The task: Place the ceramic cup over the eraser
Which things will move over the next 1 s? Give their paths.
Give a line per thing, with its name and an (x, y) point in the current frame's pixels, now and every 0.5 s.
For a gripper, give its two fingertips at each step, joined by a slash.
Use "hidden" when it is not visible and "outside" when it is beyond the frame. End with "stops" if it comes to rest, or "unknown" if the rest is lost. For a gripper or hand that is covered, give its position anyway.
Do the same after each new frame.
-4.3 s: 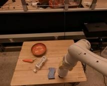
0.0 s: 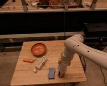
robot's right gripper: (63, 63)/(61, 63) (66, 65)/(57, 63) (69, 65)/(55, 63)

